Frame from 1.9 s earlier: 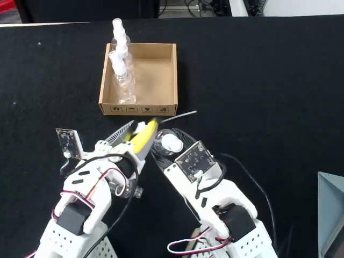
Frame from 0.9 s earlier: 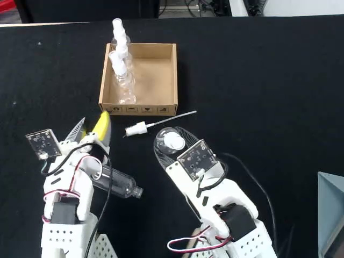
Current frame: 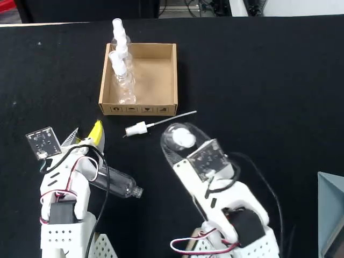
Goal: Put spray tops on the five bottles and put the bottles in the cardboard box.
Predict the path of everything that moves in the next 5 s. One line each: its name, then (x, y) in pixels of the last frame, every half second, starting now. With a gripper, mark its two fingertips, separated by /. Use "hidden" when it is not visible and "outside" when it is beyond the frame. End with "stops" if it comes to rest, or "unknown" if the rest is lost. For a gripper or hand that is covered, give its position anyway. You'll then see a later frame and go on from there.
clear bottle with white spray top: (177, 137) (182, 126) (174, 115) (168, 103) (164, 90) (159, 78) (155, 66) (153, 57) (157, 57) (161, 58) (163, 58)
right gripper: (161, 141)/(185, 123) (163, 127)/(191, 111) (158, 119)/(183, 103) (154, 107)/(177, 93) (150, 92)/(173, 81) (147, 77)/(168, 69) (143, 66)/(164, 59) (141, 57)/(162, 51) (145, 58)/(166, 53) (149, 60)/(170, 56) (150, 62)/(171, 57)

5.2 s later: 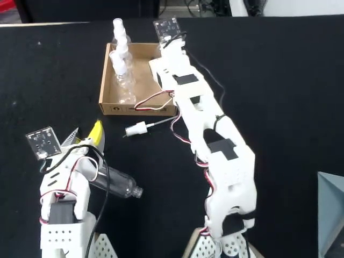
left gripper: (78, 127)/(99, 120) (78, 127)/(99, 120) (78, 127)/(99, 120) (78, 127)/(99, 120) (71, 128)/(92, 120) (56, 128)/(76, 118) (43, 129)/(62, 116) (37, 131)/(55, 117) (31, 132)/(50, 117) (20, 135)/(38, 119) (13, 139)/(30, 122)
right gripper: (151, 62)/(172, 58) (152, 66)/(174, 61) (152, 69)/(175, 63) (155, 73)/(178, 67) (157, 78)/(180, 71) (157, 86)/(180, 77) (155, 95)/(178, 84) (142, 113)/(164, 98) (131, 136)/(153, 119) (125, 153)/(144, 134) (119, 167)/(135, 145)

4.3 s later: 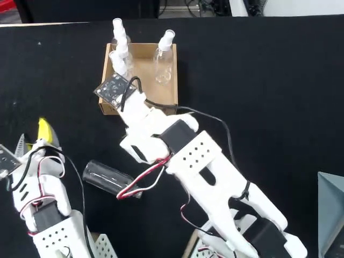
clear bottle without top: (112, 180) (112, 180) (112, 180) (112, 180) (112, 180) (112, 180) (113, 179) (115, 177) (117, 176) (123, 178) (130, 181)
left gripper: (23, 134)/(41, 118) (16, 138)/(34, 121) (9, 142)/(26, 124) (3, 145)/(19, 126) stops
right gripper: (127, 148)/(147, 129) (121, 161)/(139, 141) (116, 175)/(130, 152) (111, 186)/(123, 162) (110, 188)/(121, 165) (109, 190)/(119, 167) (110, 190)/(119, 168) (112, 188)/(120, 166) (115, 187)/(121, 165) (119, 189)/(126, 168) (125, 191)/(133, 171)

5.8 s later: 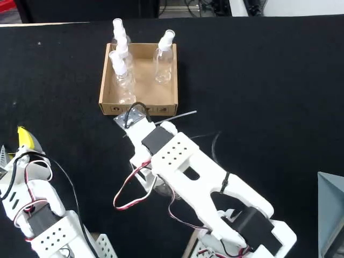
clear bottle without top: (156, 178) (162, 176) (182, 161) (194, 155) (202, 149) (209, 147) (214, 146) (216, 145) (217, 148) (216, 150) (213, 153)
right gripper: (147, 184)/(161, 168) (151, 180)/(169, 166) (170, 161)/(191, 155) (183, 151)/(205, 154) (193, 143)/(213, 152) (201, 139)/(217, 154) (210, 136)/(221, 154) (212, 135)/(221, 155) (213, 138)/(221, 158) (213, 138)/(221, 160) (213, 137)/(222, 164)

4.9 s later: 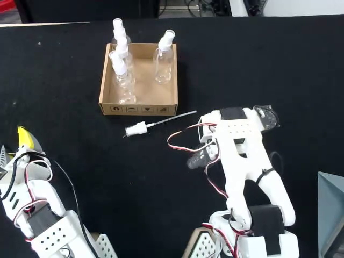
right gripper: (213, 138)/(221, 163) (212, 136)/(222, 166) (215, 130)/(225, 159) (213, 133)/(229, 151) (209, 138)/(234, 143) (208, 143)/(235, 137) (210, 148)/(232, 132) (213, 152)/(229, 129) (215, 157)/(222, 130) (214, 162)/(216, 135) (211, 169)/(210, 142)

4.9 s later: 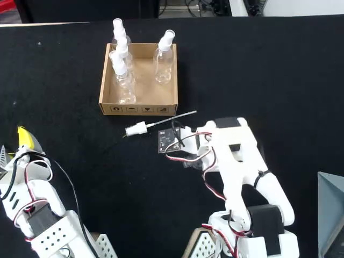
clear bottle without top: (211, 156) (211, 155) (211, 158) (211, 161) (209, 167) (196, 166) (187, 163) (185, 159) (187, 156) (201, 144) (211, 138)
left gripper: (3, 145)/(19, 126) (3, 145)/(19, 126) (3, 145)/(19, 126) (3, 145)/(19, 126) (3, 145)/(19, 126) (3, 145)/(19, 126) (3, 145)/(19, 126) (3, 145)/(19, 126) (3, 145)/(19, 126) (17, 140)/(35, 123) (41, 134)/(58, 123)
right gripper: (211, 169)/(211, 142) (210, 169)/(209, 142) (206, 170)/(207, 146) (204, 172)/(206, 150) (200, 176)/(205, 155) (187, 174)/(195, 154) (178, 172)/(188, 152) (176, 168)/(188, 148) (176, 163)/(191, 144) (189, 150)/(208, 134) (198, 142)/(219, 129)

